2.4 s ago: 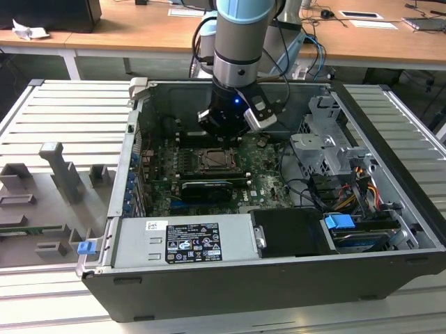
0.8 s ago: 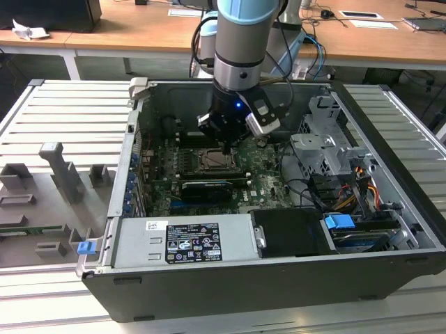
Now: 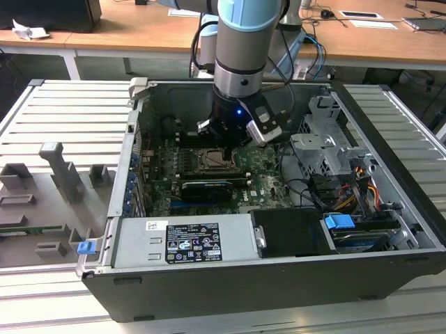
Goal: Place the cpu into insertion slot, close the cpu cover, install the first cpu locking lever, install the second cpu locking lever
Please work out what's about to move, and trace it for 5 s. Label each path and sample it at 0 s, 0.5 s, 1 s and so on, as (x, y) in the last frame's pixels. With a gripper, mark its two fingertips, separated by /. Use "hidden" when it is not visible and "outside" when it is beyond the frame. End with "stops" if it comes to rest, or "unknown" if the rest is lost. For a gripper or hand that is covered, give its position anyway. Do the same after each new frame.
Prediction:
gripper: (226, 161)/(226, 161) (226, 165)/(226, 165) (217, 167)/(217, 167) (214, 170)/(213, 170) (209, 171)/(209, 171) (206, 172)/(206, 172) (204, 174)/(204, 174) (201, 175)/(201, 175) (199, 175)/(199, 175) stops

